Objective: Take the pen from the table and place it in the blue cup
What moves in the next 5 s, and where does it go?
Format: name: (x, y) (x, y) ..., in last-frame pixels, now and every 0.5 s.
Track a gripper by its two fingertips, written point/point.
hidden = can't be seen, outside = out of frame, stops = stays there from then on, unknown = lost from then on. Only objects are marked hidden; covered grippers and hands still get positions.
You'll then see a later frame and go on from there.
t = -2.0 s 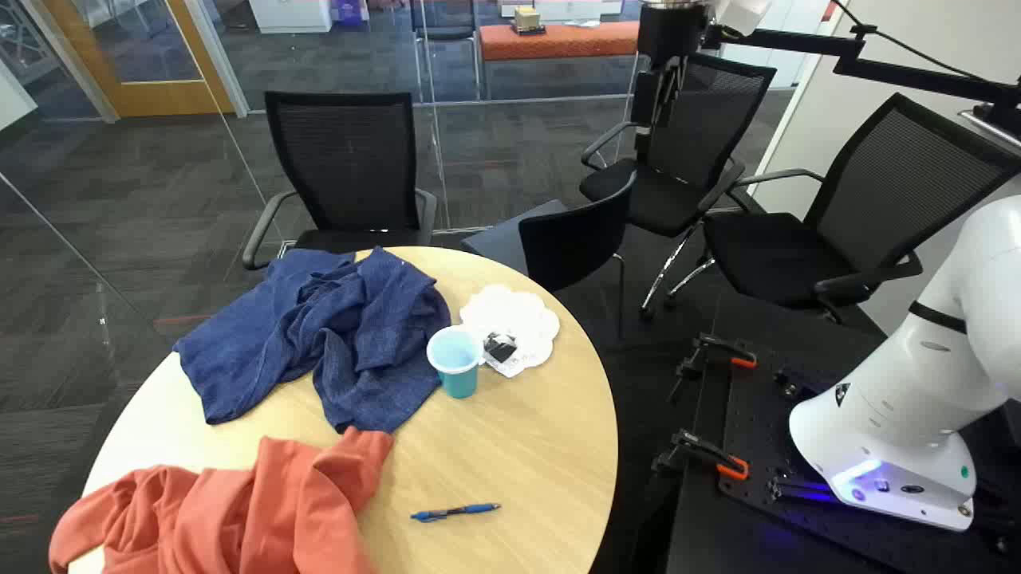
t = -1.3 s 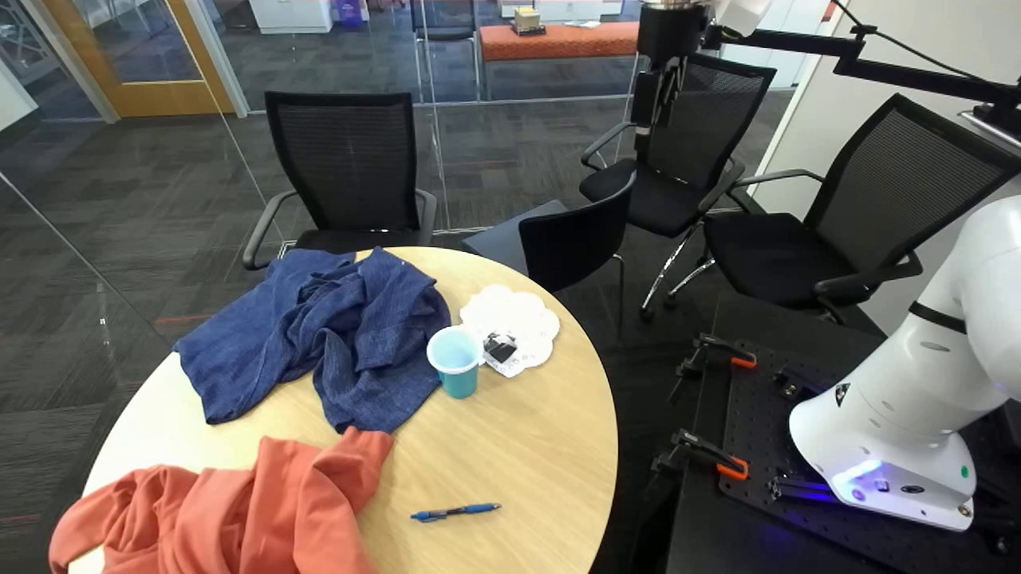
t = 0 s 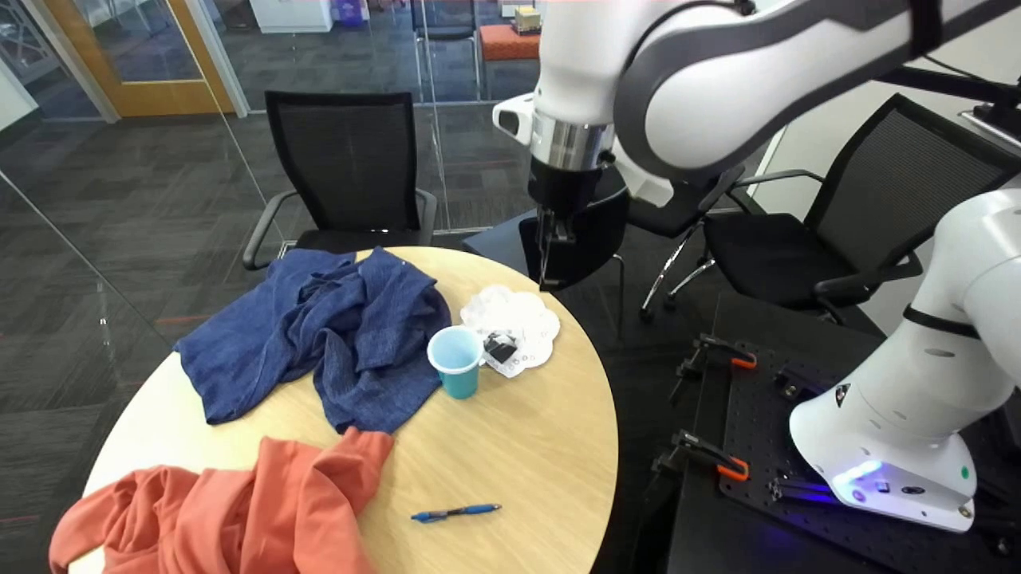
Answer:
gripper: (540, 243)/(545, 288) (530, 271)/(538, 319) (527, 275)/(535, 324) (488, 328)/(502, 384) (471, 391)/(486, 448) (451, 437)/(460, 496) (433, 464)/(439, 524) (434, 474)/(440, 533) (437, 479)/(444, 538) (438, 484)/(446, 543) (439, 489)/(447, 543)

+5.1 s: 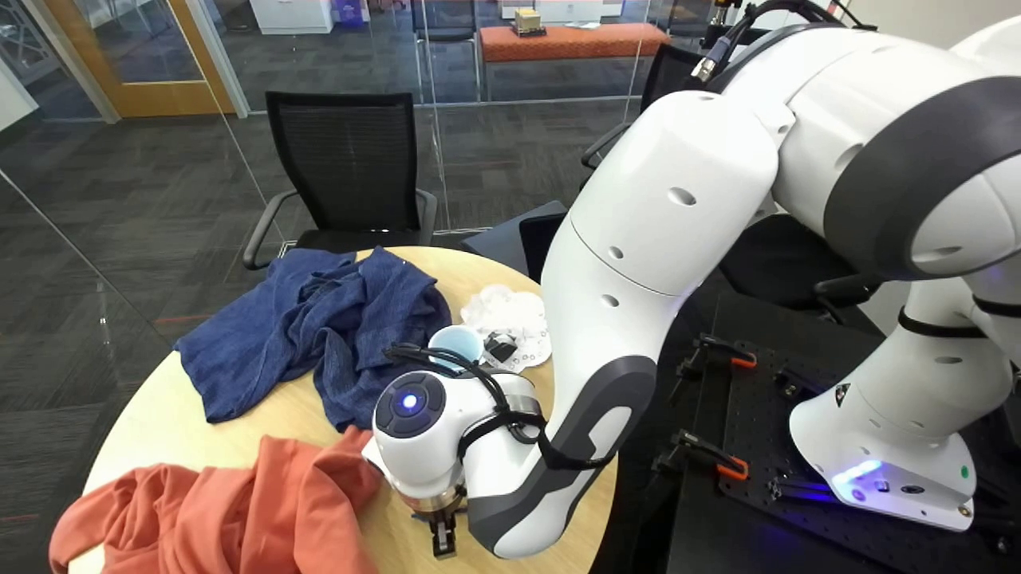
blue pen: (456, 512) (454, 518) (443, 507) (427, 468) (413, 415) (415, 407) (415, 386) (412, 354) hidden hidden hidden
gripper: (441, 494)/(447, 540) (442, 512)/(443, 524) (428, 507)/(428, 516) (411, 464)/(411, 474) (398, 412)/(398, 423) (400, 408)/(400, 419) (399, 382)/(398, 393) (399, 341)/(396, 350) (396, 315)/(391, 324) (406, 286)/(398, 292) (424, 277)/(416, 282)

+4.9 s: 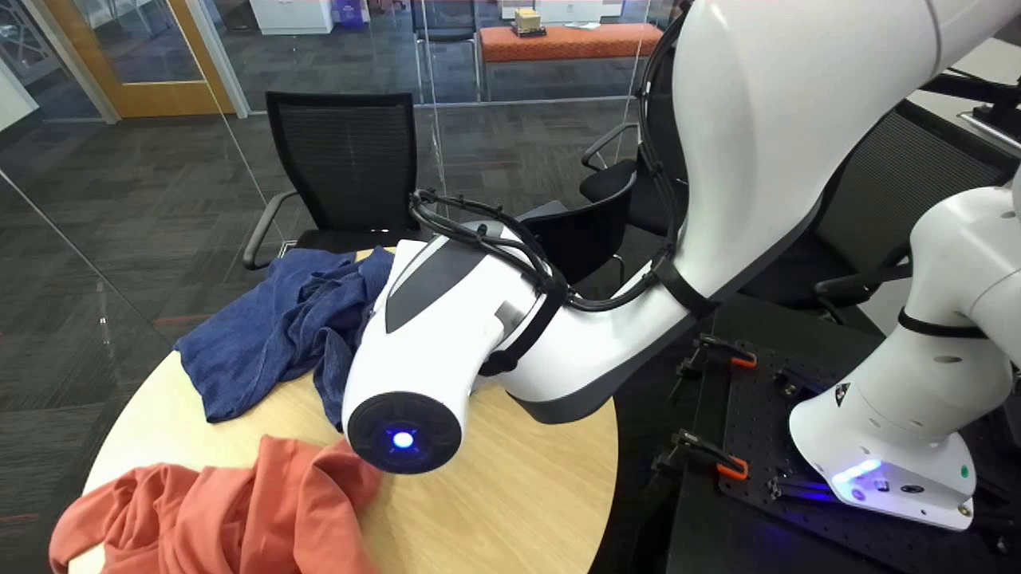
blue pen: hidden hidden (412, 287) (422, 302) (432, 316) (438, 329) (442, 340) (447, 352) (450, 357) hidden hidden
gripper: (423, 276)/(414, 281) (423, 276)/(415, 281) (418, 276)/(409, 279) (433, 277)/(424, 280) (438, 294)/(429, 296) (444, 307)/(436, 309) (447, 317)/(439, 319) (451, 330)/(443, 332) (463, 328)/(432, 335) (462, 309)/(408, 317) (460, 281)/(401, 287)

